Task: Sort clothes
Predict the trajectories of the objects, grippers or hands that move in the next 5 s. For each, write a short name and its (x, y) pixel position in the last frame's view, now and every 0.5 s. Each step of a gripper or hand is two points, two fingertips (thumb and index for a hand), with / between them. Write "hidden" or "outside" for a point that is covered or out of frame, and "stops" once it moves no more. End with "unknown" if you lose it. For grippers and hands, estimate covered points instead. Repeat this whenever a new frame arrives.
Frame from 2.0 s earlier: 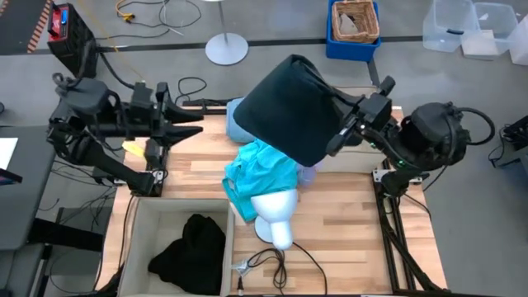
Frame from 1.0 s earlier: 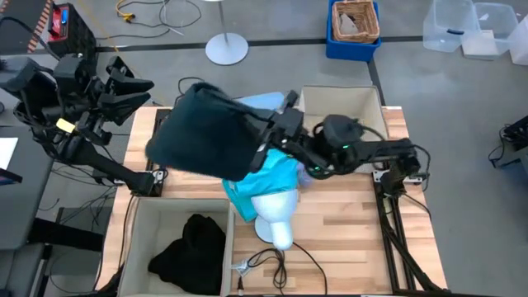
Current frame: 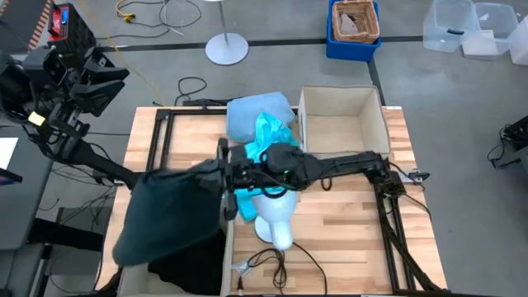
dark denim jeans: (169, 215) (172, 233) (179, 245) (182, 252) (183, 258) stops
robot's left gripper: (132, 73)/(128, 84) (134, 75)/(130, 85) (134, 76)/(130, 86) (136, 78)/(132, 88) (137, 78)/(133, 88) (143, 81)/(140, 91) (188, 95)/(187, 105) (199, 86)/(200, 94) (237, 86)/(242, 90) (255, 94)/(260, 95) (257, 101)/(262, 102)
robot's right gripper: (188, 175)/(188, 175) (183, 197)/(183, 197) (187, 211)/(187, 211) (189, 220)/(187, 214) (190, 221)/(187, 203) (231, 170)/(229, 152) (250, 130)/(250, 114) (253, 114)/(254, 102) (306, 115)/(306, 104) (331, 115)/(331, 105) (330, 116)/(329, 107)

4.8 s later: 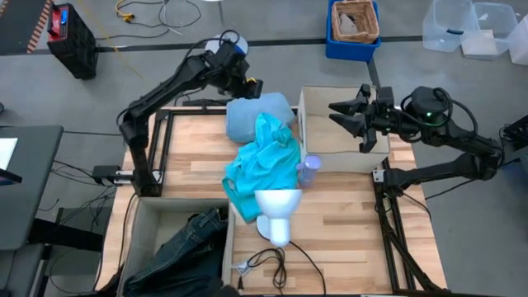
robot's left gripper: (255, 96)/(260, 97) (254, 105)/(259, 107) (250, 129)/(254, 131) (247, 140)/(253, 144) (246, 147)/(251, 151) (245, 157)/(250, 161) (247, 160)/(252, 163) (242, 164)/(250, 169) (240, 167)/(249, 172) (238, 174)/(242, 177) (244, 169)/(244, 169)

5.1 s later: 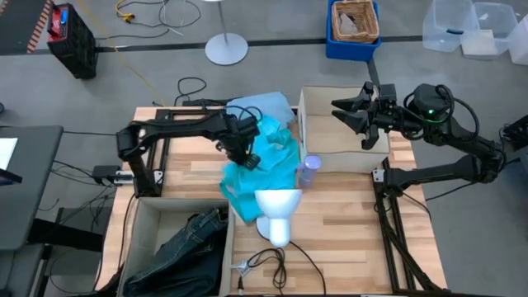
turquoise garment: (261, 168) (262, 146) (264, 124) (273, 87) (304, 88) (320, 99) (325, 111) (330, 125) (335, 132) stops
robot's left gripper: (245, 164)/(245, 164) (246, 131)/(246, 131) (256, 89)/(256, 89) (258, 52)/(258, 52) (300, 50)/(300, 50) (322, 52)/(322, 52) (329, 68)/(329, 68) (326, 70)/(329, 70) (299, 56)/(306, 60) (259, 66)/(270, 68) (232, 82)/(244, 81)
robot's right gripper: (332, 112)/(332, 103) (332, 112)/(332, 103) (333, 111)/(333, 102) (340, 103)/(339, 94) (365, 85)/(363, 75) (364, 88)/(362, 78) (360, 91)/(358, 81) (358, 93)/(356, 82) (353, 98)/(351, 88) stops

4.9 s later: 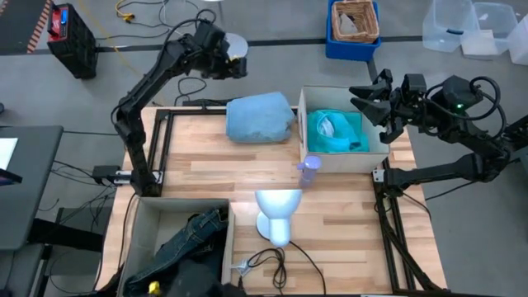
robot's left gripper: (236, 75)/(247, 75) (231, 102)/(242, 101) (230, 108)/(241, 107) (224, 94)/(235, 92) (223, 87)/(234, 85) (220, 96)/(229, 94) (221, 104)/(231, 103) (224, 113)/(233, 110) (225, 112)/(233, 109) (223, 108)/(230, 106) (223, 112)/(231, 110)
robot's right gripper: (351, 99)/(350, 89) (351, 99)/(350, 89) (351, 100)/(350, 90) (349, 101)/(348, 91) (348, 102)/(346, 92) (348, 101)/(346, 92) (344, 100)/(343, 91) (339, 101)/(338, 92) (336, 104)/(335, 95) stops

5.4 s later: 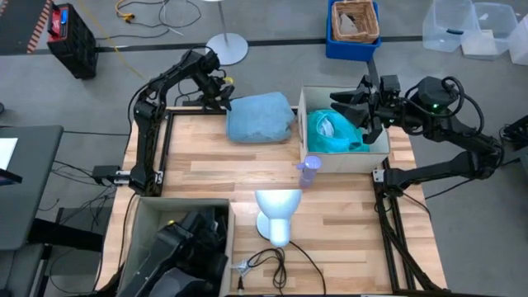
gloved hand: (206, 280)/(194, 255) (203, 280)/(191, 255) (201, 280)/(189, 255) (197, 278)/(183, 254) (198, 273)/(178, 250) (204, 263)/(184, 243) (208, 260)/(189, 240) (209, 269)/(192, 246) (211, 278)/(196, 251) stops
robot's left gripper: (223, 112)/(231, 110) (223, 112)/(229, 111) (223, 112)/(228, 110) (220, 103)/(224, 101) (214, 84)/(218, 83) (218, 98)/(223, 96) (219, 103)/(224, 102) (222, 103)/(229, 102) (223, 107)/(232, 106) (223, 108)/(231, 107) (222, 111)/(230, 111)

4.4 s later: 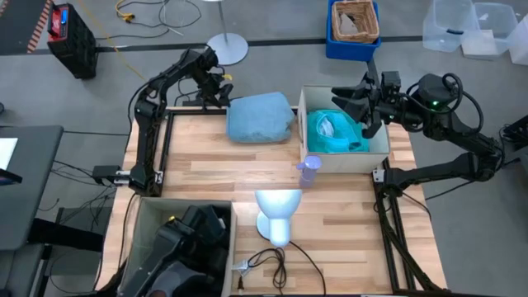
gloved hand: (210, 277)/(196, 251) (211, 277)/(197, 251) (212, 276)/(200, 252) (216, 276)/(206, 252) (213, 274)/(206, 252) (211, 274)/(200, 250) (214, 276)/(200, 251) (219, 279)/(202, 253) stops

